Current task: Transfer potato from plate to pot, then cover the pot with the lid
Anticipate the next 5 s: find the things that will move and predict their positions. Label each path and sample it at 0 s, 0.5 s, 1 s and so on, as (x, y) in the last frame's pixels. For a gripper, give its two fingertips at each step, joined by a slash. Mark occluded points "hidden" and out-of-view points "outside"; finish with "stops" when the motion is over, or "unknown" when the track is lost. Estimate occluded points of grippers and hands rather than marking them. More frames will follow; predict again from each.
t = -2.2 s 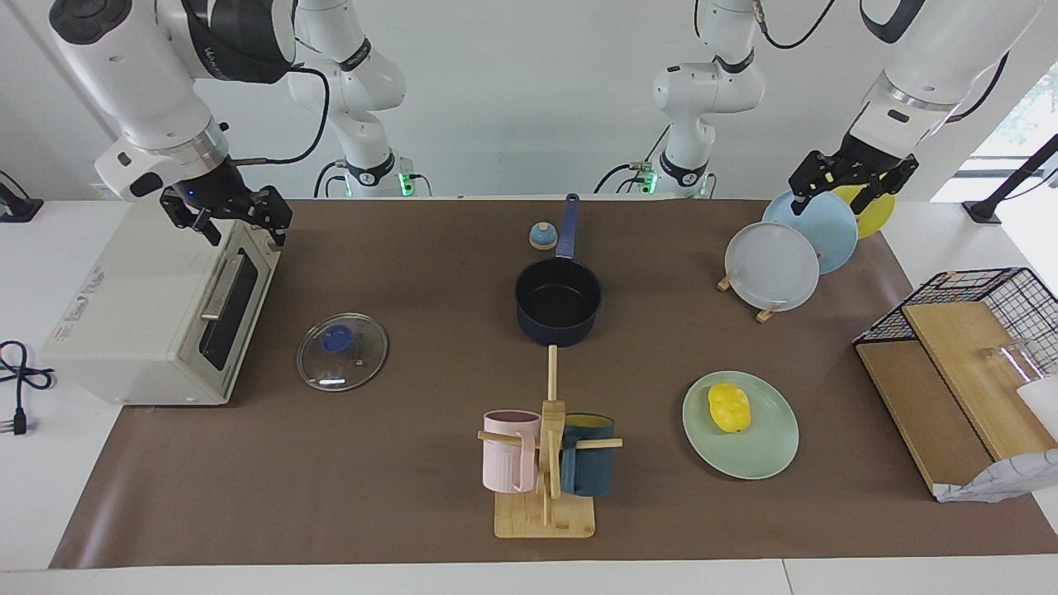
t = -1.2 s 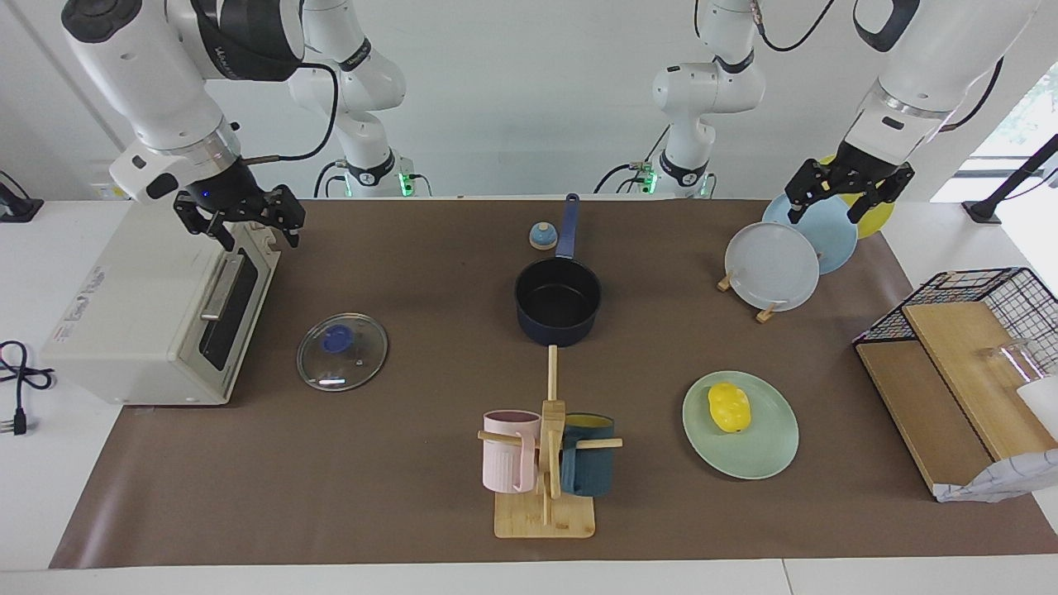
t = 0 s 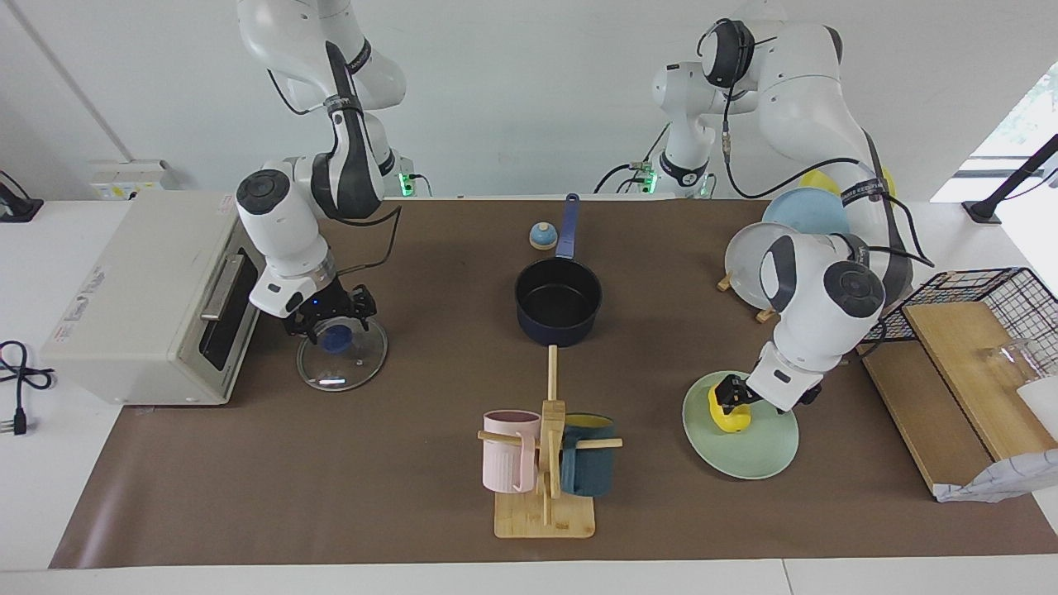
yellow potato: (729, 407) (729, 407) (731, 408) (735, 407) (731, 379) (604, 281) (571, 287) (560, 297) stops
glass lid with blue knob: (342, 352) (342, 352) (342, 352) (341, 351) (339, 337) (321, 283) (322, 279) (322, 279) (322, 279) (324, 279) (361, 272)
robot's left gripper: (728, 409)/(778, 408) (724, 417)/(773, 416) (712, 417)/(760, 417) (718, 417)/(752, 418) (722, 368)/(755, 367) (576, 286)/(608, 286) (549, 296)/(579, 298) (542, 309)/(570, 311) (540, 309)/(568, 310) (539, 304)/(581, 307) (605, 278)/(654, 278)
robot's right gripper: (317, 341)/(364, 329) (316, 347)/(362, 336) (318, 347)/(358, 338) (322, 347)/(354, 340) (319, 328)/(352, 319) (295, 276)/(334, 265) (297, 274)/(336, 264) (297, 274)/(335, 264) (297, 273)/(336, 263) (299, 273)/(338, 263) (327, 269)/(365, 259)

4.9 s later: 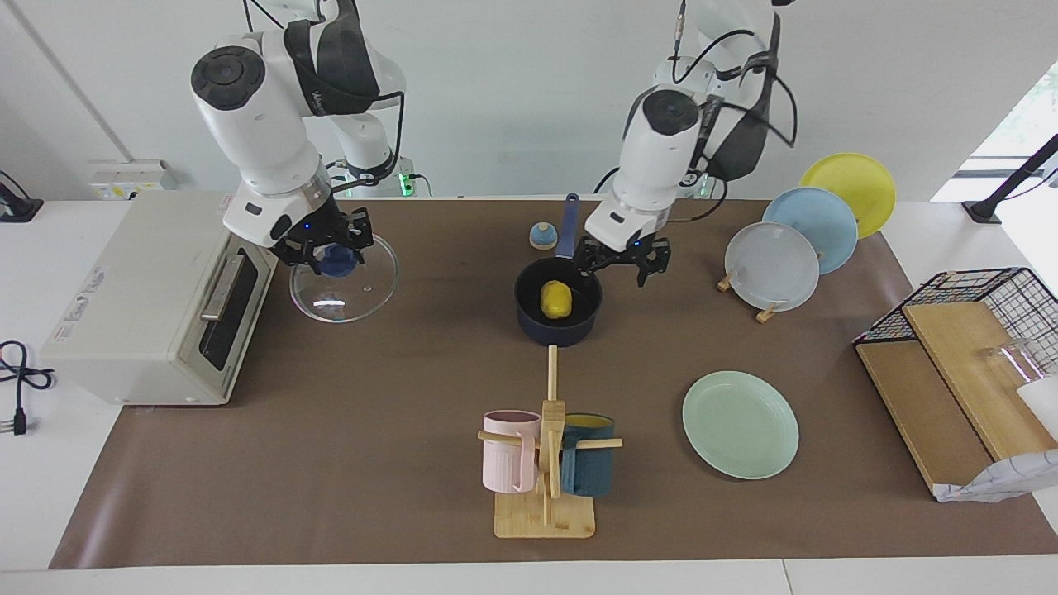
glass lid with blue knob: (342, 276) (483, 245) (564, 269) (565, 284) (563, 286) stops
robot's left gripper: (587, 284)/(635, 284) (741, 242)/(794, 243) (785, 227)/(840, 231) (792, 206)/(849, 209) (795, 209)/(851, 210) (795, 212)/(851, 211) stops
robot's right gripper: (318, 270)/(357, 261) (459, 234)/(495, 227) (552, 259)/(584, 254) (552, 276)/(583, 272) (551, 278)/(581, 273) (548, 281)/(579, 277) (546, 283)/(577, 278) (536, 285)/(580, 279) (512, 272)/(562, 267) (328, 252)/(390, 244) (276, 255)/(338, 249)

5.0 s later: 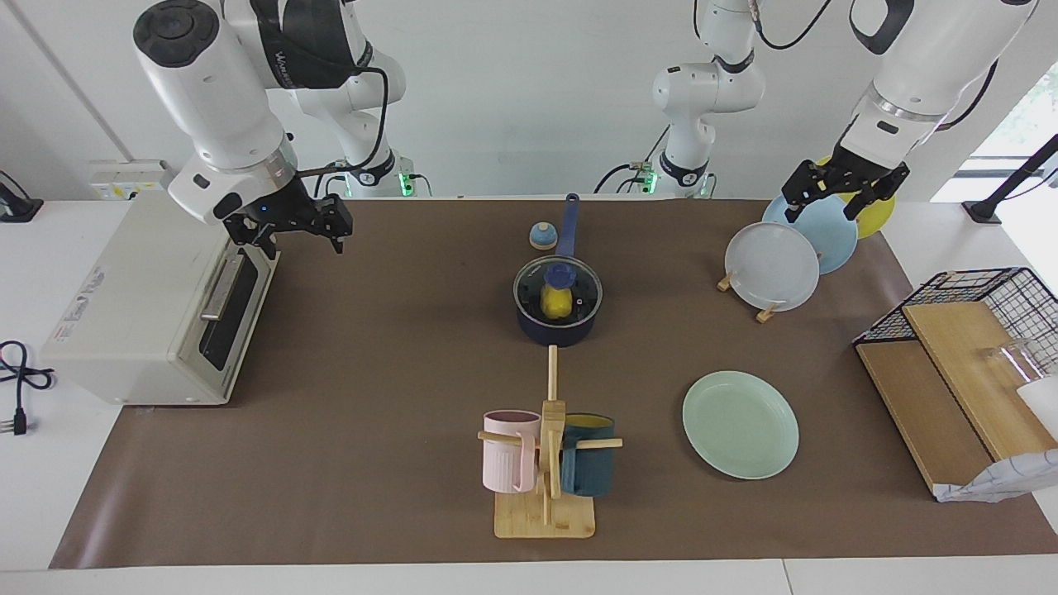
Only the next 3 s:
robot's right gripper: (276, 255)/(338, 249) (252, 244)/(310, 239) (234, 253)/(293, 250) (228, 253)/(286, 251) stops

